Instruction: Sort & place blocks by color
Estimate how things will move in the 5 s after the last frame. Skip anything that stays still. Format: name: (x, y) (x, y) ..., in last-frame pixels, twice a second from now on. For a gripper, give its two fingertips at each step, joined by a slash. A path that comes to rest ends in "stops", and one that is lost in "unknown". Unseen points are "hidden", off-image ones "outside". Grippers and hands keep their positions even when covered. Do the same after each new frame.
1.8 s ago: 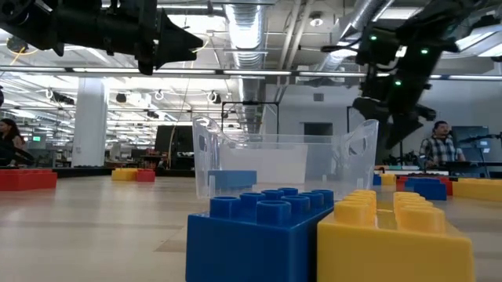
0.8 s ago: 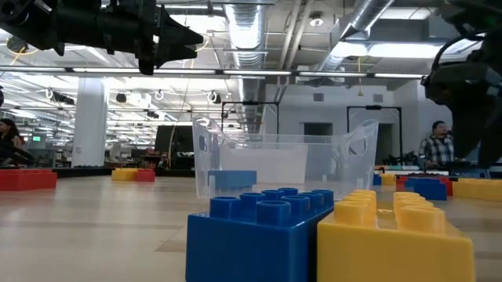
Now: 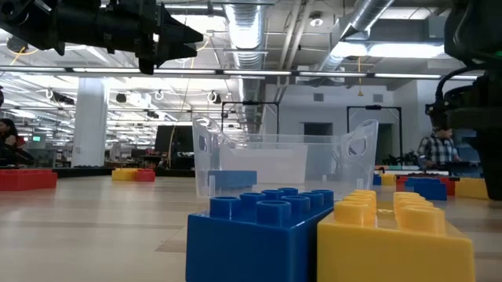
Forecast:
yellow brick: (483, 189) (403, 132) (336, 107) (300, 105) hidden hidden hidden hidden hidden hidden hidden
robot's right gripper: (498, 200)/outside (410, 135)/(419, 140) (310, 91)/(317, 98) (283, 118)/(290, 124) (267, 119)/(277, 129) (267, 107)/(277, 118) (271, 71)/(279, 83) (276, 67)/(285, 75) (277, 69)/(286, 76) stops

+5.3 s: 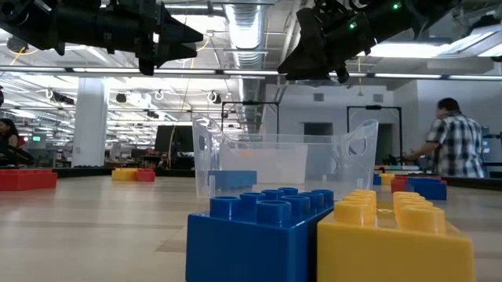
robot's left gripper: (196, 52)/(202, 38) (196, 52)/(202, 38) (196, 53)/(202, 40) (196, 53)/(202, 40) (196, 55)/(202, 41) (196, 54)/(202, 41) (196, 58)/(202, 44) (193, 75)/(200, 59) (194, 74)/(200, 55) (190, 89)/(194, 71) (168, 123)/(175, 108)
robot's right gripper: (278, 72)/(286, 78) (272, 66)/(279, 75) (277, 72)/(280, 79) (296, 77)/(298, 82) (297, 77)/(299, 82) (297, 77)/(299, 82) (297, 78)/(299, 84) (296, 73)/(298, 79) (298, 69)/(299, 77) (271, 43)/(274, 50) (267, 48)/(270, 55)

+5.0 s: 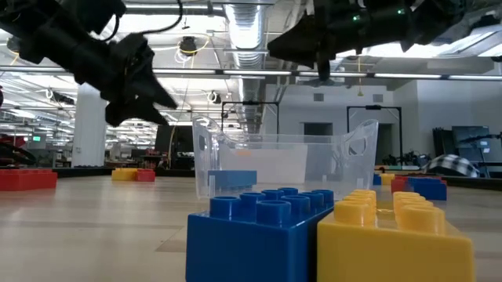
robot's left gripper: (168, 123)/(175, 108) (149, 103)/(160, 96) (142, 116)/(153, 116) (135, 145)/(147, 148) (152, 142)/(163, 145) (144, 159)/(155, 157) (114, 146)/(118, 140) (67, 125)/(66, 116) (52, 137)/(56, 133) (25, 157)/(37, 159) (28, 189)/(31, 196)
robot's right gripper: (267, 48)/(270, 55) (268, 21)/(269, 31) (269, 16)/(270, 26) (269, 24)/(270, 33) (285, 30)/(286, 38) (324, 4)/(324, 13) (322, 8)/(322, 17) outside outside outside outside

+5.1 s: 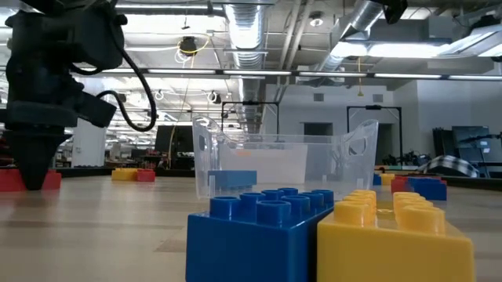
red brick: (29, 179) (166, 49) (185, 32) (204, 16) (217, 9) (222, 18) (224, 23) hidden hidden hidden hidden
robot's left gripper: (32, 191)/(32, 196) (181, 53)/(182, 43) outside outside (224, 16)/(221, 4) (222, 11)/outside (221, 11)/outside (217, 12)/outside (213, 7)/outside (213, 12)/outside (175, 12)/outside
robot's right gripper: outside outside (290, 31)/(293, 38) (261, 10)/(263, 37) outside/(209, 36) (202, 9)/(204, 31) (248, 50)/(251, 61) (440, 17)/(432, 40) outside outside (480, 90)/(476, 111)

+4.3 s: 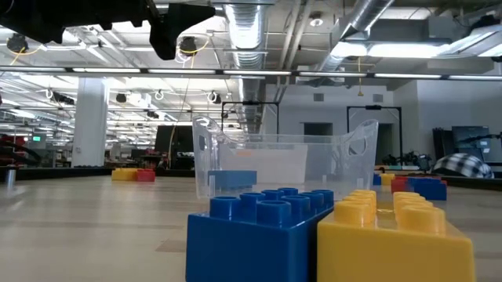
blue brick: (427, 189) (427, 189) (427, 189) (427, 189) (427, 189) (429, 189) (438, 191) (438, 200) (438, 209) (438, 216) (438, 216)
robot's left gripper: (213, 8)/outside (200, 11)/outside (155, 24)/outside (154, 29)/outside (157, 35)/outside (157, 37)/(148, 0) (157, 39)/(149, 4) stops
robot's right gripper: outside outside (415, 114)/(427, 123) (384, 149)/(409, 152) (420, 160)/(448, 162) (404, 174)/(438, 185) (410, 199)/(439, 201) (432, 181)/(434, 182) (411, 139)/(418, 147) outside/(352, 7) (424, 57)/(400, 99)

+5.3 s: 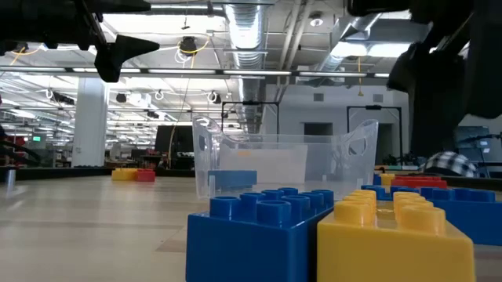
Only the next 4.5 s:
blue brick: (438, 216) (438, 216) (402, 209) (372, 208) (348, 208) (348, 205) (348, 205) (348, 205) (358, 193) (342, 64)
yellow brick: (394, 244) (394, 244) (393, 244) (382, 251) (373, 257) stops
robot's right gripper: (478, 118)/(421, 157) outside/(438, 220) (474, 233)/(449, 226) (444, 197)/(437, 197) (379, 190)/(372, 207) (379, 212)/(382, 212) (374, 208)/(374, 210) (381, 234)/(378, 228) (410, 208)/(403, 209) (365, 72)/(362, 90)

